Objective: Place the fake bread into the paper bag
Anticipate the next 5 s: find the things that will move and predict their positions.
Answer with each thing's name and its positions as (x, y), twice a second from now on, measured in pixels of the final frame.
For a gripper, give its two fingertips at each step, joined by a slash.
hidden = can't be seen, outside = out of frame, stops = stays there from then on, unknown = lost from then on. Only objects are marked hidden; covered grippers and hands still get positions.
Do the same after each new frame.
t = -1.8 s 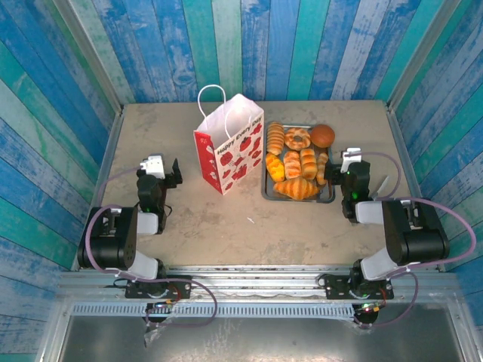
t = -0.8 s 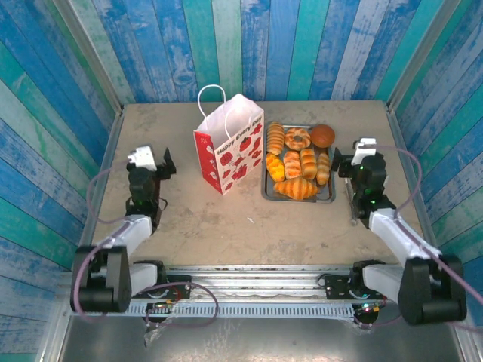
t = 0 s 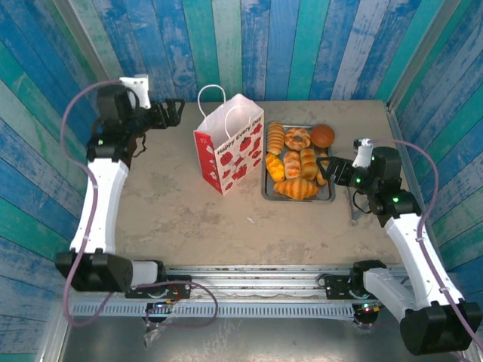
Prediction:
red and white paper bag: (229, 144) (229, 144) (229, 143) (223, 139) (206, 139) (206, 147) (214, 147) (222, 149) stops
robot's left gripper: (157, 103)/(183, 102) (186, 113)/(208, 116) (200, 118)/(214, 120) (203, 123)/(204, 123) (177, 127)/(178, 127) (180, 146)/(180, 146) (179, 146)/(191, 139) (150, 134)/(176, 129) (155, 147)/(180, 144) stops
robot's right gripper: (318, 160)/(341, 164) (320, 161)/(342, 165) (322, 160)/(345, 165) (325, 160)/(348, 165) (336, 161)/(362, 171) (341, 172)/(369, 181) (343, 179)/(372, 187) (352, 187)/(380, 197) (348, 202)/(376, 212) (343, 203)/(369, 213) (346, 195)/(372, 205)

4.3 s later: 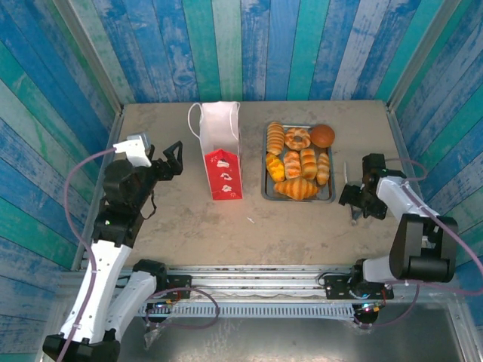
metal tongs with white tips: (361, 192) (361, 192) (361, 192) (361, 192) (362, 193) (371, 184) (377, 173) (363, 170) (347, 168) (331, 165) (327, 165)
robot's left gripper: (155, 146)/(180, 143) (155, 146)/(181, 143) (160, 145)/(185, 142) (178, 152)/(200, 146) (189, 142)/(207, 134) (199, 132)/(200, 132) stops
robot's right gripper: (345, 204)/(371, 214) (345, 198)/(371, 207) (347, 195)/(370, 204) (348, 196)/(369, 205) (352, 199)/(367, 204) (362, 191)/(369, 194) (367, 177)/(374, 180) (341, 179)/(349, 180) (325, 171)/(335, 171) stops

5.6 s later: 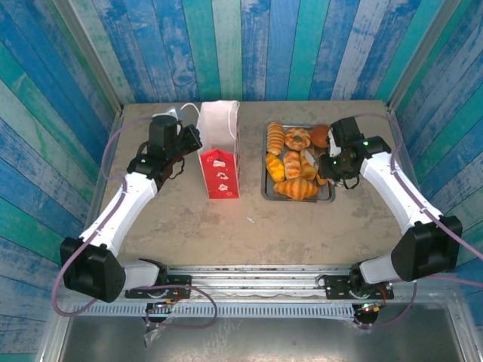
metal tongs with white tips: (323, 166) (318, 165) (316, 166) (320, 165) (320, 153) (286, 126) (253, 100) (247, 116) (252, 126) (250, 116) (245, 126)
ridged golden bread roll: (308, 164) (308, 164) (307, 164) (309, 161) (304, 142) (261, 106) (218, 70) (218, 93) (224, 106) (220, 96) (219, 111)
robot's right gripper: (319, 172)/(333, 172) (316, 172)/(330, 171) (313, 173)/(327, 172) (318, 172)/(326, 171) (325, 161)/(334, 160) (311, 121)/(319, 119) (254, 108)/(262, 104) (248, 125)/(255, 122) (252, 135)/(259, 131) (248, 122)/(255, 118) (245, 133)/(251, 128)

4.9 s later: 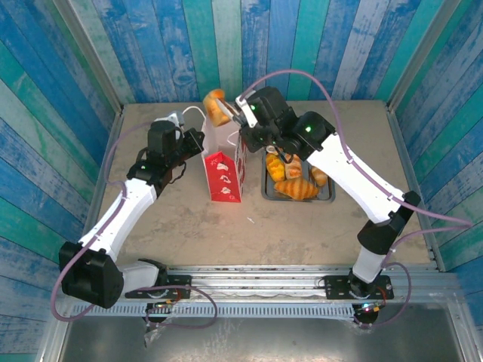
metal tongs with white tips: (243, 124) (252, 134) (253, 134) (256, 130) (275, 126) (293, 122) (306, 151) (313, 168) (310, 170) (307, 171) (308, 166)
ridged golden bread roll: (217, 108) (229, 123) (231, 129) (229, 156) (227, 155) stops
robot's left gripper: (203, 134)/(203, 134) (203, 135)/(203, 135) (203, 135)/(203, 135) (203, 135)/(203, 135) (203, 135)/(204, 135) (200, 137)/(206, 135) (196, 137)/(207, 132) (188, 138)/(206, 132) stops
robot's right gripper: (243, 130)/(249, 126) (252, 140)/(258, 135) (253, 144)/(263, 136) (251, 140)/(263, 131) (243, 124)/(256, 114) (280, 126)/(294, 120) (313, 167)/(326, 164) (311, 178)/(323, 177) (304, 178)/(318, 177) (301, 178)/(314, 177) (304, 175)/(313, 175)

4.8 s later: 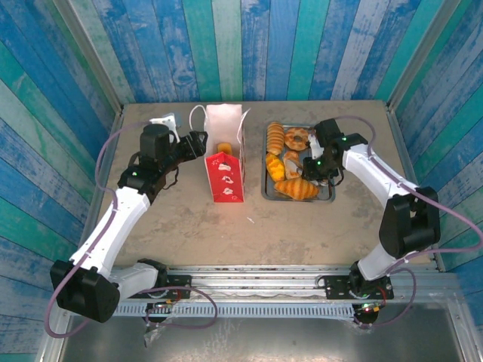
metal tongs with white tips: (306, 171) (312, 159) (320, 140) (297, 134) (269, 131) (241, 127) (248, 137) (251, 146) (248, 149) (246, 141) (258, 136)
orange and cream bread roll: (292, 165) (297, 149) (303, 121) (276, 113) (244, 108) (212, 103) (221, 116) (227, 125) (225, 127) hidden hidden
robot's left gripper: (187, 140)/(206, 134) (179, 129)/(197, 123) (192, 138)/(208, 134) (200, 137)/(203, 136) stops
robot's right gripper: (303, 177)/(313, 176) (309, 165)/(318, 164) (320, 144)/(328, 143) (309, 124)/(318, 121) (253, 120)/(261, 115) (241, 135)/(249, 130) (250, 149)/(257, 144) (254, 154)/(262, 149) (250, 160)/(260, 152) (244, 152)/(257, 143) (245, 131)/(259, 124)

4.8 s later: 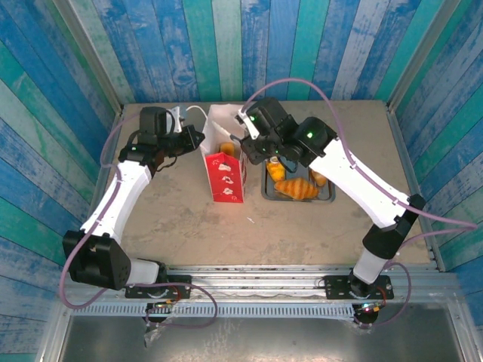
metal tongs with white tips: (244, 137) (278, 135) (312, 134) (307, 157) (298, 165) (293, 166) (288, 167) (289, 169) (292, 166) (299, 156) (307, 144)
yellow oval bread: (275, 167) (275, 167) (275, 167) (275, 167) (275, 167) (275, 167) (275, 167) (275, 167) (277, 163) (283, 150) (290, 131)
robot's left gripper: (204, 136)/(204, 136) (200, 137)/(207, 134) (185, 133)/(204, 128) (169, 146)/(192, 143) (155, 157)/(179, 155) (157, 161)/(180, 158) (157, 161)/(180, 157) (156, 160)/(180, 157) (156, 156)/(180, 152) (160, 120)/(185, 114) (184, 109)/(202, 109)
robot's right gripper: (243, 147)/(256, 138) (262, 112)/(277, 106) (303, 137)/(319, 135) (302, 167)/(317, 166) (296, 171)/(311, 170) (289, 177)/(304, 176) (287, 176)/(301, 174) (285, 178)/(298, 174) (290, 174)/(298, 172) (296, 163)/(304, 161) (306, 152)/(314, 150)

